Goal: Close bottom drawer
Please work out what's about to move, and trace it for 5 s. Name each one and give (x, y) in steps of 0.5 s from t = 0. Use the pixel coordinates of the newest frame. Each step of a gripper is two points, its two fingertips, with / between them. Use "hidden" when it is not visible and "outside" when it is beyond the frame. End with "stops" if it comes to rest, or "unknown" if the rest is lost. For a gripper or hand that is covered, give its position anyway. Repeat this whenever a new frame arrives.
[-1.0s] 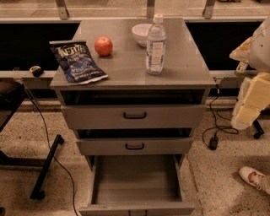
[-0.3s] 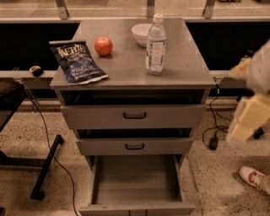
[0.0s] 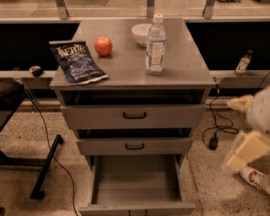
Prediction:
robot gripper: (228, 104)/(226, 170) (230, 118)/(226, 180) (224, 132)/(220, 191) (213, 145)/(211, 201) (202, 159)/(202, 212) (193, 166)/(194, 214) (184, 174)/(186, 214) (173, 181)/(176, 214) (162, 187)/(166, 214) (159, 192)/(162, 214) (158, 198)/(160, 214)

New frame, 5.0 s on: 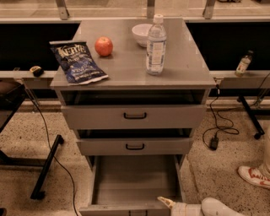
grey drawer with black handle: (137, 188) (137, 188) (137, 188) (137, 187) (137, 184) (137, 182) (136, 177) (136, 172) (135, 167) (135, 162) (135, 161)
robot gripper: (158, 198)/(160, 214) (156, 211)/(157, 214) (155, 214)/(156, 214) (154, 214)/(155, 214) (153, 210)/(153, 211) (152, 206)/(151, 208) (150, 198)/(149, 200) (147, 190)/(147, 192) (146, 180)/(145, 182) (146, 170)/(146, 172) (148, 168)/(147, 170)

